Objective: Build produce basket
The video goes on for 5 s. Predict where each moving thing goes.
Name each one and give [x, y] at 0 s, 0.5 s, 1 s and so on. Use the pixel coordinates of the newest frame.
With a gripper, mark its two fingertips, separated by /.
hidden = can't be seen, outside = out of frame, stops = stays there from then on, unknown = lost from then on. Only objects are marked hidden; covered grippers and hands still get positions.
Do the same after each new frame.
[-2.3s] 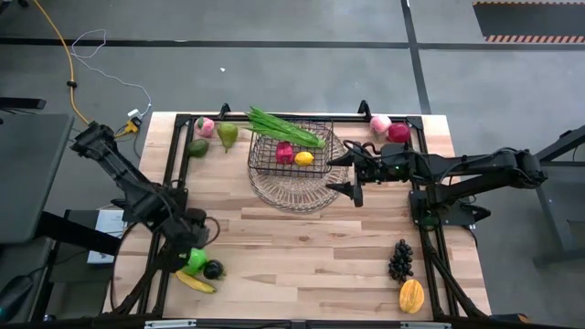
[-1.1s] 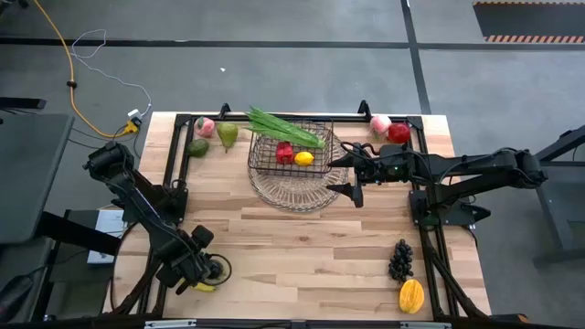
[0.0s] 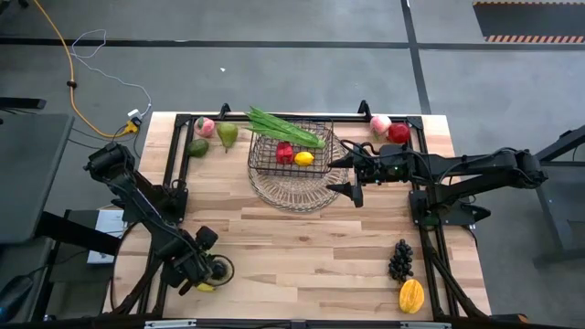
green apple: hidden [217, 223] [257, 168] [264, 174] [268, 163] [272, 151] [270, 151] [270, 153] stops
robot's left gripper: [204, 250]/[188, 269] [220, 211]/[213, 235] [257, 160]/[257, 183] [265, 168]/[266, 186] [264, 165]/[267, 183] [271, 130]/[281, 149] [264, 143]/[271, 161] stops

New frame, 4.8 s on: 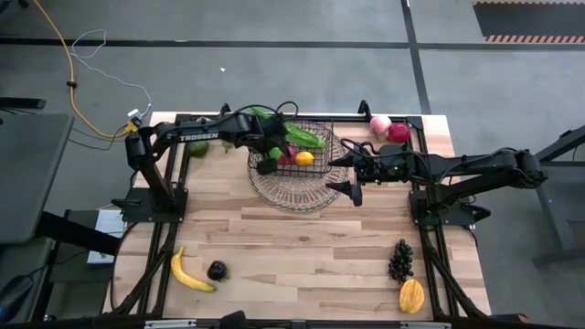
orange-yellow starfruit: [411, 296] [411, 296] [411, 296] [411, 296] [411, 296] [411, 296] [411, 296] [410, 296] [409, 296] [373, 265] [337, 234]
robot's left gripper: [266, 140]/[271, 161] [266, 140]/[271, 162] [276, 135]/[282, 159] [256, 161]/[257, 184] stops
robot's right gripper: [326, 184]/[328, 165] [326, 184]/[328, 165] [326, 184]/[328, 165] [325, 182]/[327, 164] [324, 180]/[326, 160] [329, 192]/[333, 182] [380, 272]/[395, 267] [402, 296]/[423, 291] [404, 294]/[417, 291] [410, 297]/[411, 297] [374, 292]/[374, 292]

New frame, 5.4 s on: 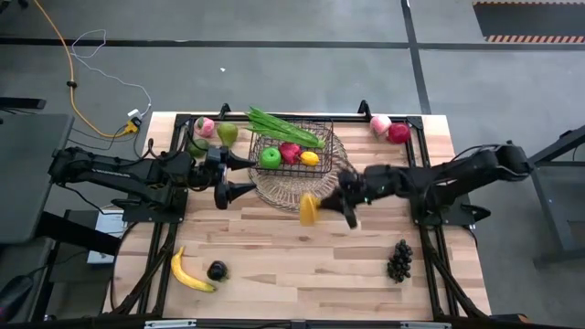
orange-yellow starfruit: [308, 209] [308, 197] [308, 184] [308, 175] [306, 165] [304, 158] [305, 160] [309, 164] stops
robot's right gripper: [316, 205]/[316, 205] [316, 177]/[316, 176] [317, 174]/[317, 173] [317, 172]/[317, 172] [312, 137]/[312, 137] [310, 159]/[311, 159] [310, 160]/[311, 158] [318, 162]/[323, 149] [325, 170]/[327, 157] [329, 173]/[330, 159] [329, 173]/[330, 159]

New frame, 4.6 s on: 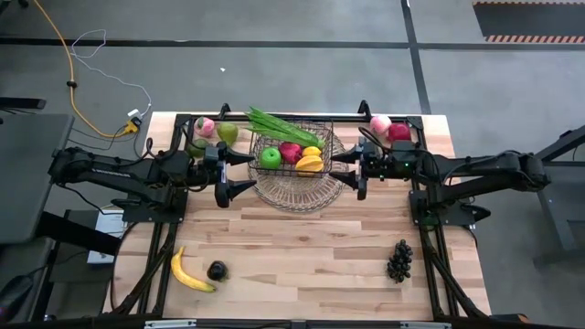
yellow banana: [187, 276] [187, 276] [187, 276] [187, 276] [188, 275] [191, 269] [194, 260] [210, 252] [242, 156] [256, 160] [258, 161]
dark mangosteen: [217, 271] [217, 271] [217, 271] [217, 271] [217, 271] [222, 265] [231, 257] stops
robot's left gripper: [255, 159]/[257, 181] [254, 157]/[257, 180] [225, 217]/[222, 240] [193, 251]/[183, 276] [187, 261]/[179, 286] [189, 260]/[183, 278] [189, 263]/[186, 269] [207, 254]/[203, 262] [250, 165]/[250, 174] [266, 169]/[266, 177] [268, 170]/[269, 177]

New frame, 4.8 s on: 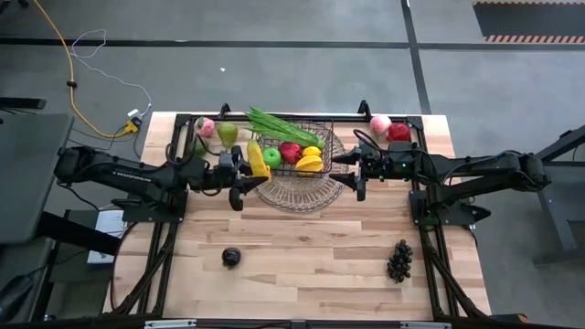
yellow banana: [258, 161] [258, 161] [271, 137] [284, 146] [295, 154] [298, 155] stops
robot's left gripper: [268, 170]/[269, 177] [268, 170]/[269, 177] [280, 141]/[282, 148] [293, 152]/[293, 159] [291, 157]/[292, 164] [290, 148]/[291, 165] [291, 139]/[294, 155] [264, 161]/[263, 177] [258, 161]/[258, 177] stops
robot's right gripper: [329, 175]/[331, 161] [329, 175]/[331, 161] [329, 175]/[331, 161] [329, 175]/[331, 161] [329, 175]/[331, 161] [329, 175]/[331, 161] [329, 175]/[331, 161] [329, 175]/[331, 161] [329, 175]/[331, 161] [329, 173]/[331, 161] [336, 141]/[346, 137]

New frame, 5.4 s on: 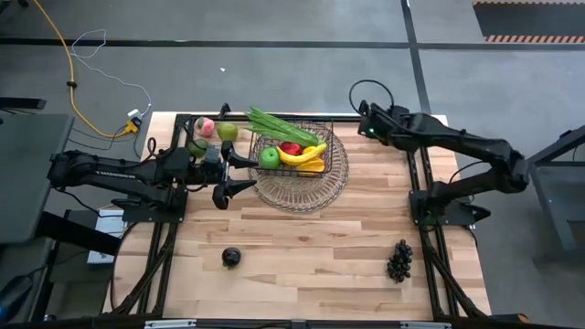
robot's right gripper: [375, 129]/[389, 135] [397, 128]/[408, 137] [396, 126]/[401, 138] [395, 128]/[401, 140] [395, 130]/[400, 141] [396, 132]/[399, 139] [397, 129]/[402, 135] [393, 128]/[397, 133] [393, 130]/[401, 142] [400, 121]/[403, 135] [398, 124]/[400, 138]

